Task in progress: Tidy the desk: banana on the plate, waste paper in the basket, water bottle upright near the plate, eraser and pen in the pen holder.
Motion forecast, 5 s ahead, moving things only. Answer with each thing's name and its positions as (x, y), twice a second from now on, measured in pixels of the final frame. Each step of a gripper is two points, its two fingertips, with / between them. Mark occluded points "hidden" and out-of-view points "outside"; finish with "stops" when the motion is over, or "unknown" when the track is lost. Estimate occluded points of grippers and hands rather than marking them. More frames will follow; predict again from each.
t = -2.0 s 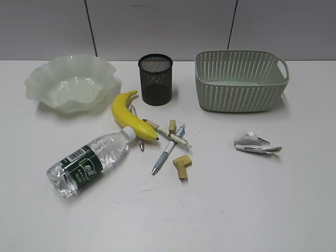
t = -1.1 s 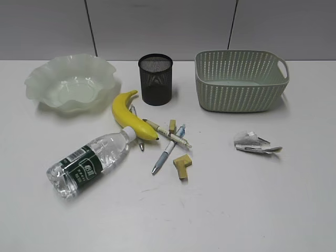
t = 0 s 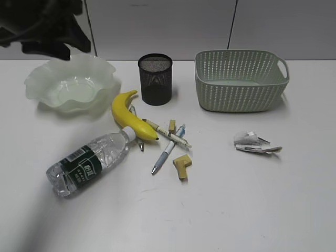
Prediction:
yellow banana: (130, 117) (130, 117) (131, 117) (131, 116) (129, 93) (93, 28) (87, 47) (80, 66) (75, 80) stops
clear water bottle with green label: (90, 162) (90, 162) (90, 162) (82, 165) stops
black mesh pen holder: (156, 80) (156, 80) (156, 80) (167, 80) stops
robot's left gripper: (70, 58)/(89, 51) (108, 99)/(130, 90) (114, 117)/(135, 110) (118, 118)/(131, 113) (116, 93)/(130, 88) (77, 20)/(93, 15) (40, 39)/(55, 36) (48, 67)/(69, 59) (30, 21)/(52, 13) outside outside

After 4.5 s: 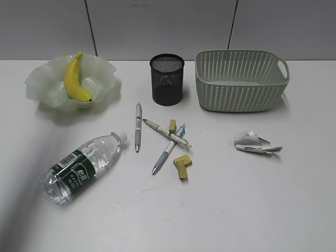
crumpled waste paper: (255, 143) (255, 143) (255, 143) (255, 143) (255, 143) (255, 143) (255, 143) (255, 144) (256, 144) (251, 143) (244, 80)
robot's right gripper: outside outside outside outside outside (302, 100)/(327, 92) (259, 140)/(279, 128) (246, 150)/(265, 139) (257, 151)/(264, 147) (251, 147)/(252, 146) (237, 59)/(238, 58)

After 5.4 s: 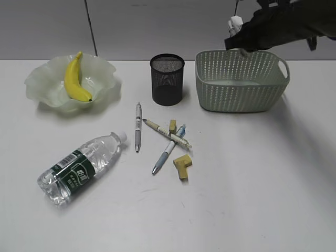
clear water bottle with green label: (82, 167) (82, 167) (82, 167) (82, 167) (82, 167) (82, 167) (82, 167) (82, 167) (79, 167) (74, 167) (68, 167)
crumpled waste paper: (239, 35) (227, 68) (220, 88) stops
robot's left gripper: outside outside outside outside outside outside outside (40, 114)/(60, 119) (80, 134)/(100, 144) (84, 153)/(104, 166) (77, 157)/(94, 169)
robot's right gripper: (237, 44)/(238, 44) (222, 59)/(244, 55) (244, 69)/(270, 65) (319, 123)/outside outside outside stops

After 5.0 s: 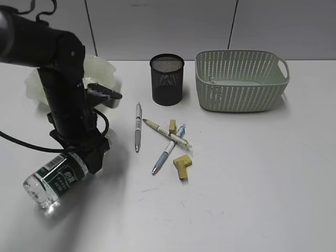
clear water bottle with green label: (68, 167) (50, 133) (34, 103) (51, 108) (62, 117) (62, 120) stops
robot's left gripper: (77, 155)/(95, 167) (57, 115)/(80, 125) (20, 86)/(49, 93) (41, 94)/(67, 96) (55, 106)/(79, 108) (47, 90)/(77, 92) (20, 49)/(53, 48) outside/(8, 90) outside stops

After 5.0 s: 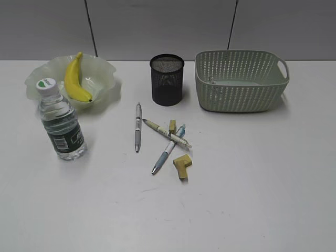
white pen with grey grip: (138, 128) (138, 128) (138, 128) (138, 128) (138, 128) (138, 128) (138, 128) (138, 128) (138, 127) (134, 115) (144, 56)
robot's right gripper: outside outside outside (287, 107)/(315, 92) (194, 74)/(217, 59) (126, 88)/(151, 79) (112, 103)/(135, 101) (120, 126)/(140, 125) (126, 136)/(144, 136) (125, 120)/(130, 119) (139, 38)/(144, 38)

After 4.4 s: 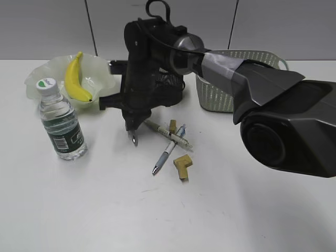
white pen with grey grip: (132, 122) (142, 63) (150, 16) (161, 1) (172, 1) (169, 8) (158, 23) (159, 38) (162, 51) (165, 71) (166, 75)
robot's right gripper: (128, 126)/(133, 126) (135, 46)/(141, 45) (147, 27)/(152, 25) outside outside (169, 19)/(173, 18) (159, 33)/(163, 32) (159, 51)/(163, 50) (163, 64)/(167, 63) (158, 64)/(173, 60) (163, 53)/(179, 48)

